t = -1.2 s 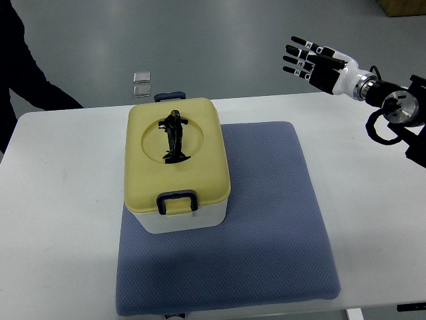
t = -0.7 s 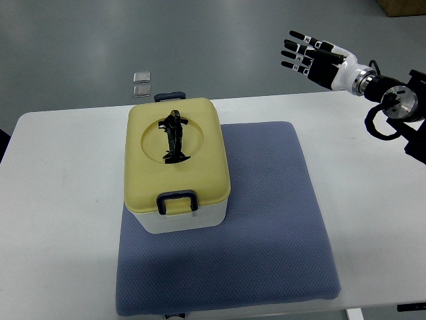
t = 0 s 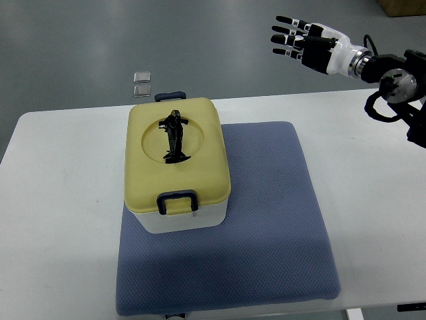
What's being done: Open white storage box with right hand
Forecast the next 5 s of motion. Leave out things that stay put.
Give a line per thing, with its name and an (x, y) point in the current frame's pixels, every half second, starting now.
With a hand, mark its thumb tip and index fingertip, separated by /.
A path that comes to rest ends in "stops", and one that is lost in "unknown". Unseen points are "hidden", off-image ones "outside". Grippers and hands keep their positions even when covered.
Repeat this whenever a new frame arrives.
yellow box lid with black handle: (176, 155) (176, 155) (176, 155) (176, 155) (176, 155) (176, 155) (176, 155) (176, 155) (174, 153) (181, 129) (217, 105)
white and black robot hand: (295, 43)/(277, 18) (257, 61)/(225, 28) (220, 80)/(173, 39) (198, 114)/(139, 84) (193, 138)/(131, 122) (190, 142)/(133, 130) (187, 140)/(140, 133) (184, 136)/(152, 135) (181, 128)/(161, 133) (190, 96)/(174, 101) (229, 70)/(213, 75)

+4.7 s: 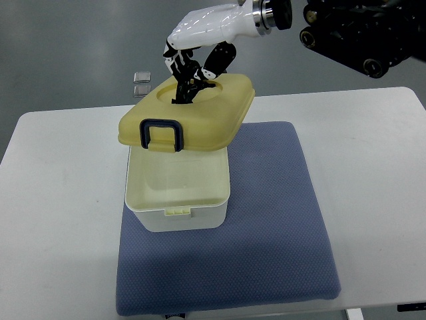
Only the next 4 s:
yellow box lid with black handle: (187, 113) (236, 100) (282, 97) (303, 121) (287, 143) (285, 153) (283, 164) (282, 168) (282, 168)
white and black robot hand: (197, 77)/(181, 81) (249, 66)/(234, 71) (296, 67)/(281, 72) (315, 96)/(301, 101) (299, 118)/(283, 120) (293, 126)/(267, 112) (286, 134)/(250, 104) (278, 95)/(257, 55) (291, 65)/(277, 35)

